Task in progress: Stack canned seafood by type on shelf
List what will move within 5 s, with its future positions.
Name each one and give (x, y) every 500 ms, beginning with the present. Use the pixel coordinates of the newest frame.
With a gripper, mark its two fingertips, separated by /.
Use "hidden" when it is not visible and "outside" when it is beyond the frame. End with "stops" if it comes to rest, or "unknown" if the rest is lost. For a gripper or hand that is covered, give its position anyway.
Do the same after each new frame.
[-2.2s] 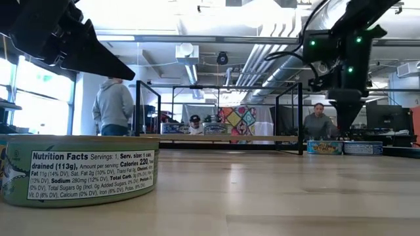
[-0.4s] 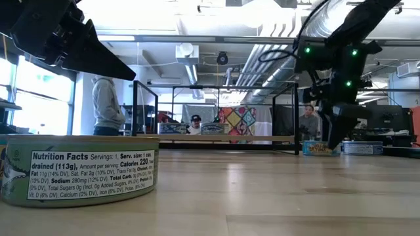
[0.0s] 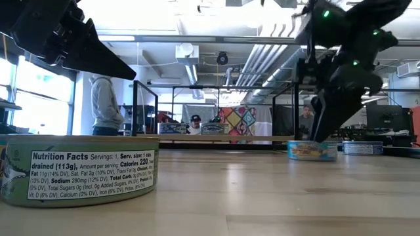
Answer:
turquoise yellowfin tuna can: (312, 151) (268, 153) (268, 153) (270, 153) (266, 153) (261, 151) (252, 137) (243, 124) (238, 116) (248, 128) (255, 130)
robot's left gripper: (136, 76)/(136, 76) (139, 71)/(139, 71) (142, 70)/(142, 70) stops
robot's right gripper: (320, 144)/(315, 146) (265, 119)/(260, 119) (246, 144)/(247, 133) (250, 156)/(252, 147) (255, 157)/(255, 155) (263, 144)/(263, 144) (243, 110)/(243, 110) (230, 115)/(230, 115) (229, 114)/(229, 114) (242, 124)/(242, 124) (249, 126)/(249, 126)

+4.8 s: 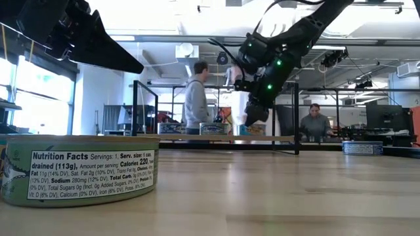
robot's left gripper: (143, 69)/(143, 69) (143, 69)/(143, 69) (143, 69)/(143, 69) (143, 69)/(143, 69) (147, 71)/(147, 71) (147, 73)/(147, 73) (147, 73)/(147, 73) (146, 71)/(146, 71) (182, 65)/(182, 65) (187, 100)/(187, 100) (176, 122)/(176, 122)
robot's right gripper: (248, 126)/(248, 126) (252, 127)/(252, 127) (251, 127)/(252, 126) (241, 116)/(244, 113) (211, 108)/(211, 108) (217, 126)/(217, 126) (218, 126)/(218, 126) (209, 105)/(209, 105) (231, 102)/(231, 102) (256, 110)/(256, 110) (255, 108)/(255, 108)

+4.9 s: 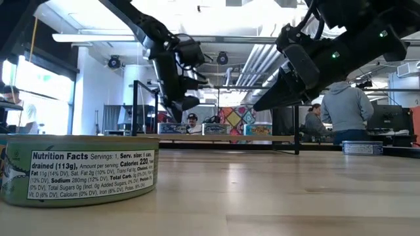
robot's left gripper: (178, 122)/(178, 122) (173, 122)/(173, 122) (172, 120)/(172, 120) (191, 99)/(191, 99) (172, 66)/(172, 66) (93, 14)/(93, 14) (77, 75)/(77, 75) (101, 94)/(101, 93) (50, 116)/(45, 120) (33, 135)/(28, 139) (75, 117)/(65, 116)
robot's right gripper: (255, 109)/(255, 109) (255, 108)/(255, 108) (255, 108)/(255, 108) (263, 105)/(263, 105) (279, 75)/(279, 75) (258, 91)/(258, 91) (241, 104)/(241, 104) (228, 104)/(228, 104) (227, 109)/(227, 109) stops

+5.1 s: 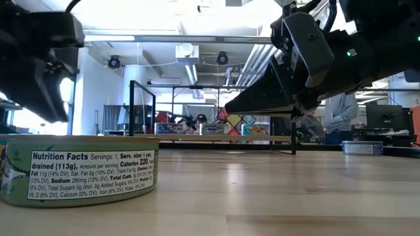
robot's left gripper: (66, 120)/(56, 121) (57, 106)/(61, 110) (63, 108)/(67, 112) (64, 107)/(71, 112) (105, 75)/(108, 70) (109, 66)/(111, 61) (114, 69)/(117, 65) (115, 70)/(118, 66) (115, 69)/(118, 65) (121, 56)/(122, 49) (153, 62)/(145, 54)
robot's right gripper: (227, 109)/(227, 109) (225, 111)/(225, 111) (225, 112)/(225, 112) (246, 100)/(246, 100) outside outside outside outside outside outside (283, 146)/(283, 146)

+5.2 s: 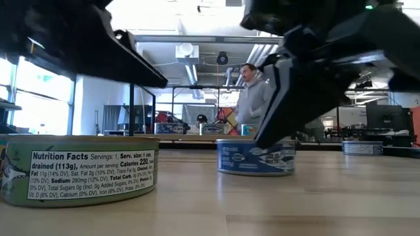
dark blue tuna can: (256, 157) (247, 142) (234, 144) (227, 137) (220, 130) (208, 122) (182, 85) (165, 51) (159, 71) (162, 86) (170, 82)
green can with nutrition label: (79, 171) (79, 171) (79, 171) (80, 176) (80, 181) stops
robot's left gripper: (168, 85)/(162, 85) (206, 87)/(203, 93) (212, 85)/(204, 95) (211, 84)/(200, 107) (210, 113)/(205, 139) (209, 123)/(207, 134) (176, 76)/(174, 83) (161, 36)/(159, 39) (156, 79)/(154, 85) (152, 72)/(150, 77) (150, 73)/(148, 79)
robot's right gripper: (263, 147)/(263, 147) (254, 119)/(254, 119) (237, 122)/(237, 122) (227, 101)/(227, 101) (214, 93)/(214, 93) (209, 79)/(210, 80) (221, 10)/(217, 19) outside outside/(181, 9) (160, 69)/(162, 64) (164, 69)/(165, 66)

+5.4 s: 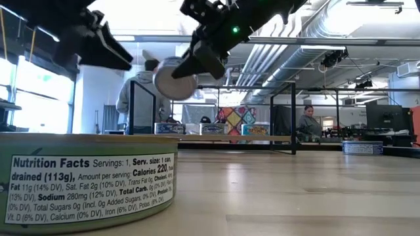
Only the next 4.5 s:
dark blue tuna can: (175, 79) (165, 107) (161, 123) (161, 127) stops
robot's left gripper: (133, 58)/(132, 66) (116, 38)/(115, 40) (113, 42)/(113, 44) (109, 46)/(107, 48) (109, 46)/(107, 47) (108, 46)/(107, 48) stops
robot's right gripper: (175, 74)/(177, 69) (159, 107)/(161, 101) (152, 124)/(155, 115) (152, 127)/(157, 114) (149, 116)/(157, 106) (159, 113)/(161, 112) (159, 111)/(160, 111) (160, 119)/(160, 119) (157, 115)/(157, 115) (161, 120)/(161, 120)

